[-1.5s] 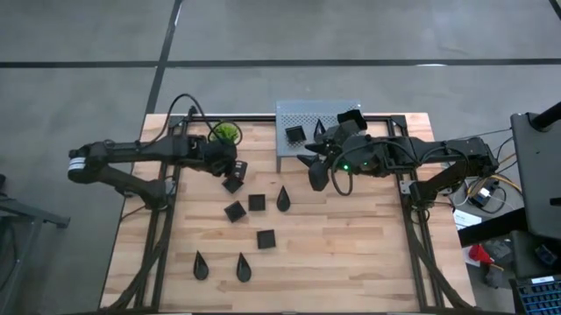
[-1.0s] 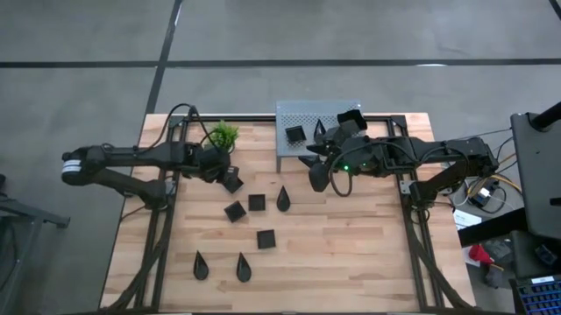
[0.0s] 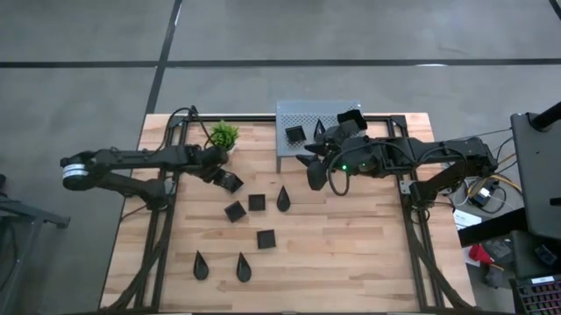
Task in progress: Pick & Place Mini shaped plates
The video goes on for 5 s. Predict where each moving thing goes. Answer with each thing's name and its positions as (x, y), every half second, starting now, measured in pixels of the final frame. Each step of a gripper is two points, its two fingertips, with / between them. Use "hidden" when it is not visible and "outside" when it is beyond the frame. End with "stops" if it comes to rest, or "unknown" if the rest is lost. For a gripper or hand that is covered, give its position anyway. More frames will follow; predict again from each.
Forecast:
black square mini plate: (232, 183) (232, 183) (232, 183) (234, 183) (237, 183) (241, 175) (251, 152) (259, 136) (265, 129) (268, 129) (274, 130)
robot's left gripper: (224, 177)/(227, 178) (227, 175)/(230, 177) (229, 176)/(232, 178) (231, 179)/(232, 180) (235, 179)/(235, 179) (237, 173)/(237, 173) (248, 147)/(248, 147) (246, 123)/(246, 123) (260, 125)/(260, 125) (259, 120)/(259, 120) (265, 124)/(265, 124)
robot's right gripper: (297, 156)/(304, 148) (297, 155)/(304, 148) (296, 155)/(304, 147) (296, 155)/(304, 147) (297, 155)/(304, 147) (297, 155)/(304, 147) (293, 158)/(300, 151) (291, 158)/(299, 151) (285, 147)/(294, 141) (282, 138)/(292, 132) (282, 136)/(292, 130)

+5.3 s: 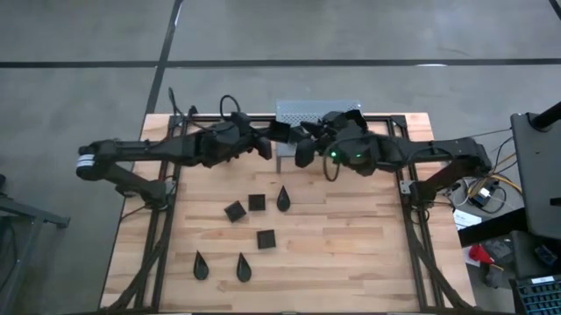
black square mini plate: (280, 132) (288, 129) (293, 128) (295, 130) (296, 129) (297, 129) (298, 128) (296, 131) (296, 134) stops
robot's left gripper: (271, 127)/(271, 127) (282, 128)/(282, 128) (291, 127)/(291, 127) (287, 133)/(287, 133) (287, 129)/(287, 129) (289, 129)/(289, 129) (289, 131)/(289, 131) (288, 131)/(288, 131) (289, 130)/(291, 128) (288, 136)/(291, 134) (282, 139)/(285, 138)
robot's right gripper: (291, 130)/(300, 124) (321, 114)/(329, 107) (334, 115)/(342, 106) (338, 118)/(347, 108) (339, 120)/(347, 110) (338, 120)/(347, 111) (339, 122)/(347, 112) stops

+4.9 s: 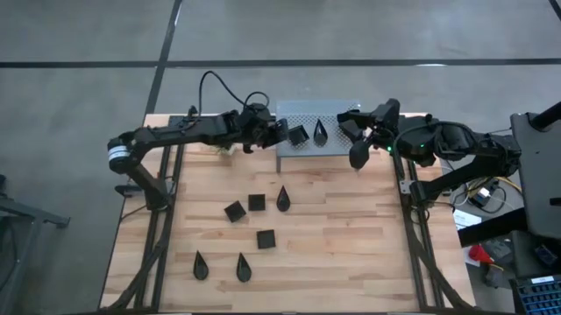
black square mini plate: (235, 212) (235, 212) (235, 212) (235, 212) (235, 212) (235, 212) (235, 212) (235, 212) (235, 212) (238, 214) (254, 203)
robot's left gripper: (283, 137)/(286, 136) (255, 147)/(259, 147) (234, 157)/(237, 159) (223, 182)/(225, 185) (231, 194)/(233, 196) (233, 200)/(235, 203) (234, 202)/(236, 205) (232, 205)/(234, 208) (235, 205)/(236, 206) (236, 208)/(236, 208) (249, 196)/(249, 196)
robot's right gripper: (339, 125)/(348, 115) (342, 131)/(350, 122) (330, 149)/(339, 142) (312, 169)/(320, 161) (305, 173)/(312, 166) (302, 170)/(309, 163) stops

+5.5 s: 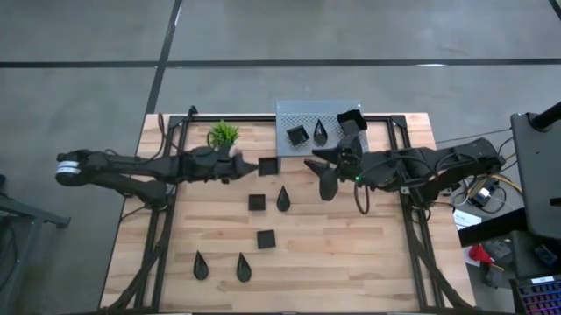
black square mini plate: (268, 166) (282, 146) (294, 130) (298, 128) (297, 131) stops
robot's left gripper: (259, 164)/(259, 164) (271, 143)/(271, 143) (288, 130)/(288, 130) (290, 129)/(290, 129) (288, 132)/(288, 132) (288, 133)/(288, 133) (289, 134)/(289, 134) (289, 137)/(291, 135) (292, 149)/(294, 147) (273, 172)/(276, 172) (255, 192)/(259, 192)
robot's right gripper: (305, 161)/(312, 152) (318, 141)/(326, 131) (334, 131)/(342, 119) (345, 127)/(353, 115) stops

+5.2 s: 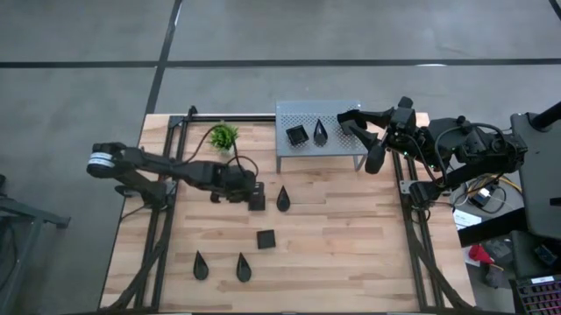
black square mini plate: (257, 202) (257, 202) (257, 202) (258, 202) (259, 201) (274, 184) (289, 166) (292, 137) (294, 134) stops
robot's left gripper: (251, 198)/(256, 198) (249, 202)/(253, 201) (249, 201)/(253, 200) (251, 202)/(255, 200) (254, 201)/(254, 201) (271, 197)/(271, 197) (282, 171)/(282, 171) (280, 131)/(280, 131) (283, 126)/(283, 126) (288, 130)/(288, 130) (287, 132)/(287, 132)

